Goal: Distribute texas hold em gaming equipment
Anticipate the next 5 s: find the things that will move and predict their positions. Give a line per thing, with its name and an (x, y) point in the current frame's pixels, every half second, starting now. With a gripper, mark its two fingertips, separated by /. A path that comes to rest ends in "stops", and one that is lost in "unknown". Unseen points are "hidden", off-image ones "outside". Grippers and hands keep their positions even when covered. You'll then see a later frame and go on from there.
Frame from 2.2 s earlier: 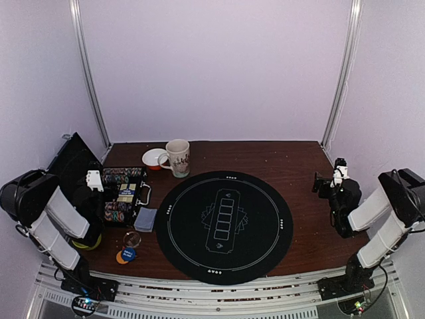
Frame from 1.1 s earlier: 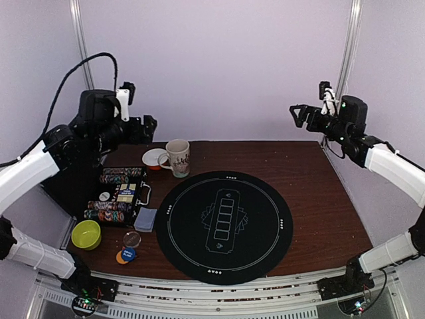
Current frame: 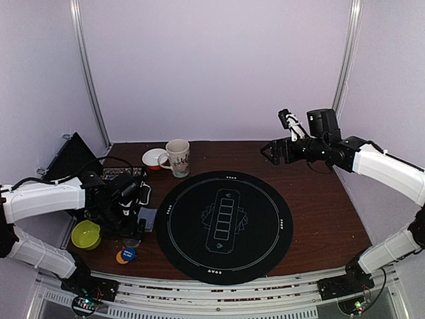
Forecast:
clear round dealer button: (132, 239) (132, 239) (132, 239) (132, 239) (130, 234) (134, 218) (163, 197) (226, 193) (234, 191) (245, 198) (281, 222)
left gripper: (136, 240)/(143, 224) (136, 241)/(145, 226) (133, 244)/(143, 231) (131, 244)/(138, 234) (128, 238)/(135, 229) (131, 221)/(139, 213) (159, 200)/(169, 193) (221, 199)/(232, 189) (228, 198)/(238, 188) (218, 202)/(230, 191) (184, 211)/(197, 196)
right gripper: (274, 164)/(261, 151) (273, 167)/(259, 154) (274, 169)/(260, 156) (274, 169)/(261, 156) (275, 166)/(261, 154) (275, 161)/(262, 149) (272, 161)/(260, 150) (257, 180)/(248, 173) (240, 193)/(234, 185) (249, 198)/(246, 193) (287, 220)/(284, 215)

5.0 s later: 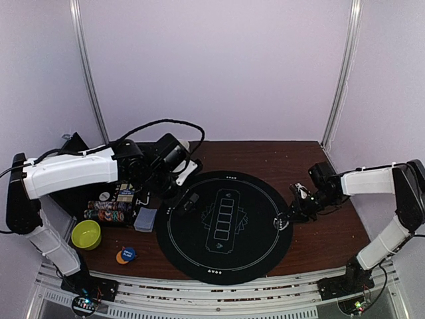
left gripper: (184, 211)/(197, 196) (166, 222)/(178, 203) (144, 239)/(153, 221) (131, 253)/(139, 237) (133, 252)/(141, 241) (132, 257)/(140, 250) (131, 259)/(138, 251) (130, 258)/(137, 250) (137, 246)/(144, 238) (159, 226)/(167, 217) (175, 237)/(184, 228)
right gripper: (287, 220)/(284, 215) (287, 213)/(282, 207) (279, 185)/(270, 180) (277, 184)/(268, 177) (277, 186)/(268, 179) (276, 187)/(267, 181) (277, 188)/(268, 182) (278, 190)/(268, 183) (278, 189)/(268, 183) (275, 187)/(266, 181) (274, 184)/(264, 177)

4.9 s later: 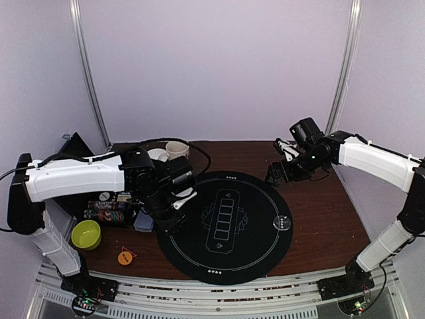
left gripper: (171, 233)/(181, 224) (188, 252)/(198, 243) (206, 271)/(215, 263) (213, 279)/(223, 271) (218, 284)/(229, 276) (216, 284)/(228, 274) (207, 273)/(223, 257) (159, 265)/(167, 248) (139, 259)/(144, 243) (134, 259)/(138, 246) (129, 262)/(133, 252)
right gripper: (275, 186)/(265, 180) (272, 174)/(262, 167) (269, 162)/(259, 153) (267, 161)/(257, 152) (266, 160)/(255, 152) (267, 160)/(256, 152) (266, 155)/(255, 147) (269, 156)/(257, 147) stops

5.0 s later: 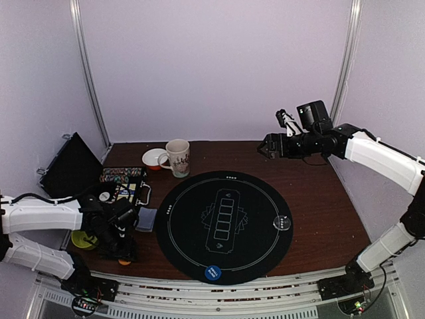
orange big blind button: (125, 259) (125, 258) (124, 257) hidden hidden (173, 209) stops
left gripper: (129, 262)/(133, 252) (127, 262)/(132, 254) (127, 260)/(131, 252) (132, 246)/(136, 240) (150, 230)/(157, 225) (169, 214)/(177, 210) (168, 208)/(183, 204) (157, 186)/(171, 179) (113, 196)/(126, 190) (110, 204)/(124, 199) (108, 210)/(123, 207)
right gripper: (270, 159)/(257, 150) (270, 159)/(257, 150) (270, 158)/(258, 150) (270, 158)/(258, 149) (271, 158)/(260, 149) (273, 158)/(262, 148) (273, 156)/(262, 147) (274, 154)/(262, 144) (275, 151)/(262, 140) (280, 153)/(267, 142) (285, 156)/(271, 145)

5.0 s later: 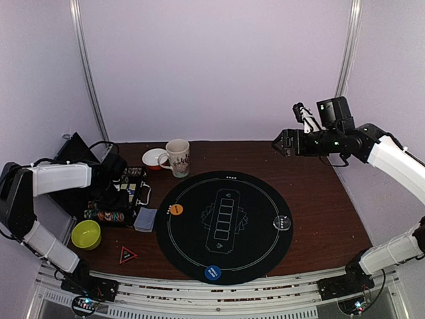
stack of red poker chips: (110, 215) (110, 215) (110, 215) (110, 215) (110, 215) (110, 215) (110, 215) (129, 177) (184, 191) (196, 197) (197, 198)
left gripper: (108, 210)/(123, 207) (108, 212)/(123, 209) (108, 213)/(123, 211) (108, 215)/(123, 213) (108, 215)/(122, 213) (107, 217)/(118, 215) (106, 217)/(117, 216) (129, 182)/(133, 174) (186, 197)/(189, 187) (198, 203)/(200, 193) (199, 203)/(200, 193)
right gripper: (285, 156)/(272, 145) (282, 157)/(269, 147) (280, 158)/(267, 148) (280, 159)/(267, 149) (280, 160)/(268, 150) (280, 160)/(268, 150) (281, 161)/(268, 151) (268, 164)/(251, 152) (222, 211)/(205, 204) (201, 208)/(192, 202) (200, 208)/(191, 200)

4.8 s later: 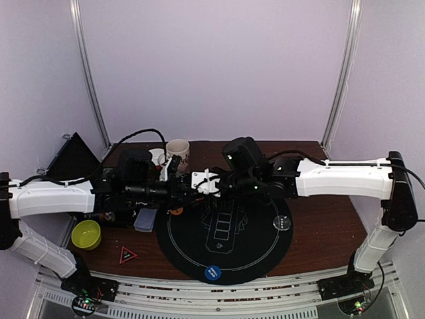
stack of red poker chips: (197, 197) (198, 199) (200, 201) (202, 204) (203, 205) (218, 218) (235, 248) (234, 263) (233, 269) stops
left gripper: (199, 202)/(200, 192) (200, 204)/(201, 194) (201, 206)/(202, 196) (203, 208)/(204, 199) (204, 210)/(205, 200) (182, 207)/(187, 195) (156, 204)/(163, 194) (148, 204)/(155, 195) (146, 203)/(152, 194) (145, 202)/(151, 192) (144, 199)/(149, 187)
right gripper: (199, 207)/(191, 200) (200, 208)/(192, 200) (201, 208)/(193, 201) (204, 208)/(197, 202) (206, 208)/(199, 203) (221, 221)/(213, 216) (237, 252)/(228, 247) (236, 268)/(228, 262) (236, 273)/(227, 267) stops

